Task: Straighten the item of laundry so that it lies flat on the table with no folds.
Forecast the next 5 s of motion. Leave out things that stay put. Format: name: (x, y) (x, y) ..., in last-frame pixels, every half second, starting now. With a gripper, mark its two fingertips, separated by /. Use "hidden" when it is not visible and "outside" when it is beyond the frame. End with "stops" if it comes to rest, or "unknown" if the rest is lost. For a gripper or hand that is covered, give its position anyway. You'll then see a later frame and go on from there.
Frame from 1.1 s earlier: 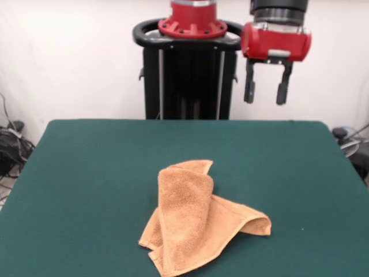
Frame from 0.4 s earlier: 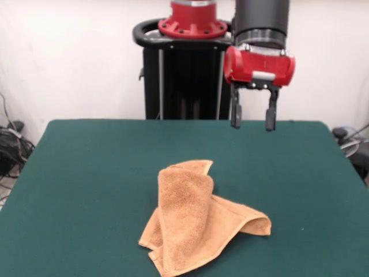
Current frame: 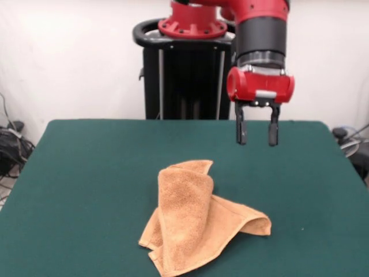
gripper: (271, 143)/(250, 142) (269, 154)/(250, 154) (270, 153)/(251, 153) (270, 142)/(249, 141) (247, 145)/(226, 144) (246, 145)/(225, 144) (253, 144)/(233, 144) (249, 137)/(230, 138) (251, 135)/(232, 135) stops

